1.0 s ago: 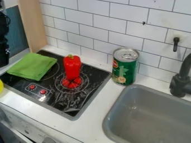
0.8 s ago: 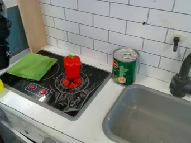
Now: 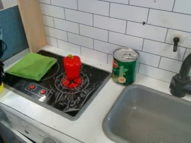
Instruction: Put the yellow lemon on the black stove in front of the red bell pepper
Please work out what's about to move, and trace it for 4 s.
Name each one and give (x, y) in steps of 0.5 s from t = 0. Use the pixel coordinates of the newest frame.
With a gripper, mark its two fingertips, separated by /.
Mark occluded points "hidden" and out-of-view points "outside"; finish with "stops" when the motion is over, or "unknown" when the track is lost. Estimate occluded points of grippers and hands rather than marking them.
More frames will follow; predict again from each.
yellow lemon: (1, 87) hidden hidden hidden (53, 98) (66, 98) (69, 95) (66, 95) (65, 95)
black robot gripper: (0, 84)/(0, 89) (0, 87)/(1, 92) (0, 89)/(3, 93) (25, 97)/(35, 102) (46, 102)/(61, 108) (58, 104)/(73, 108) (59, 100)/(75, 108) (52, 98)/(72, 106) (39, 83)/(59, 89)

